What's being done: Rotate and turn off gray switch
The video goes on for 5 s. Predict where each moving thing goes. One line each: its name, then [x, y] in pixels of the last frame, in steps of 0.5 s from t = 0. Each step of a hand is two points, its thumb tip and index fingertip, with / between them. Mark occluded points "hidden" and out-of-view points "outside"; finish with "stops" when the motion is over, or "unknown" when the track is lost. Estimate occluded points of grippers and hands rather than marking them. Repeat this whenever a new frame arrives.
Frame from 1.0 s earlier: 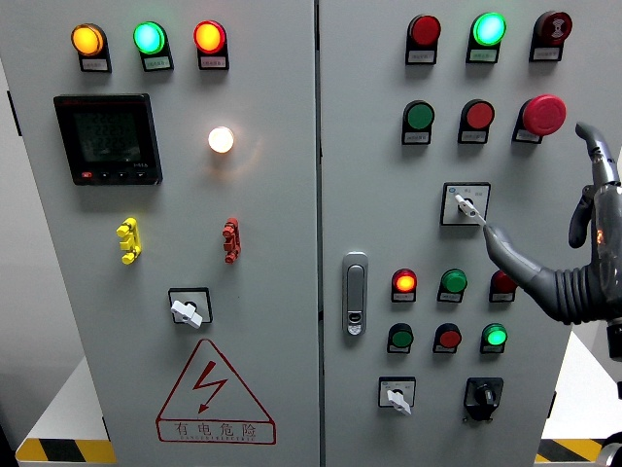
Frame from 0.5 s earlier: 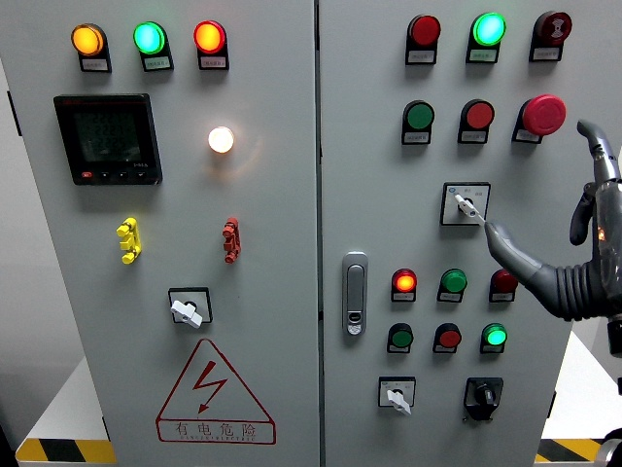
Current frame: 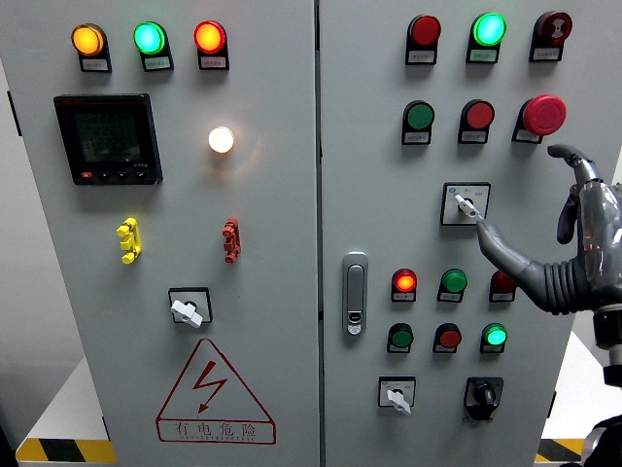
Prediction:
gray robot hand: [480, 222]/[550, 151] [472, 218]/[525, 195] [459, 223]/[508, 212] [444, 225]/[492, 216] [439, 224]/[487, 217] [432, 225]/[482, 216] [429, 221]/[479, 215] [435, 215]/[478, 214] [448, 206]/[476, 215] [450, 203]/[474, 216] [452, 203]/[473, 220]

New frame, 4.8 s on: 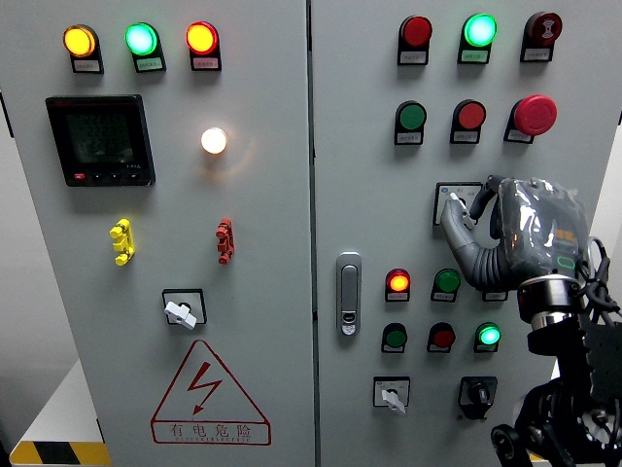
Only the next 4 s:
gray robot hand: [450, 202]/[473, 216] [455, 204]/[471, 227] [458, 201]/[472, 226] [464, 195]/[475, 224] [449, 202]/[476, 214] [438, 210]/[482, 197] [451, 221]/[504, 183] [467, 233]/[527, 181] [479, 244]/[553, 167]

